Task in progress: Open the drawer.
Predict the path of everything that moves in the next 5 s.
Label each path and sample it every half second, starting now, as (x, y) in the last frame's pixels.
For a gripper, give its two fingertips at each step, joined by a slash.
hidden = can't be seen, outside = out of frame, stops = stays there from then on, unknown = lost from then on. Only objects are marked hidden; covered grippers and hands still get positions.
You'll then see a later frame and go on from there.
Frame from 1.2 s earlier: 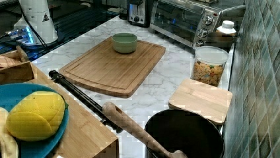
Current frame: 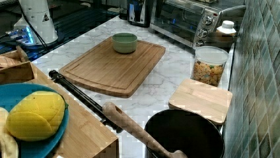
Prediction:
robot gripper: outside outside (100, 80)/(128, 72) (96, 81)/(125, 74) (88, 82)/(119, 76) (82, 84)/(114, 78) (79, 85)/(112, 80) (77, 89)/(110, 83) (76, 96)/(109, 91) (77, 103)/(109, 101) (77, 100)/(108, 97)

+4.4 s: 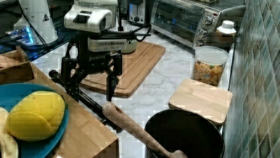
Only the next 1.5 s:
wooden drawer with black handle: (65, 116) (68, 114) (72, 112) (89, 102)
robot gripper: (77, 104)/(109, 101) (77, 101)/(108, 98) (77, 98)/(107, 94) (94, 88)/(121, 88)

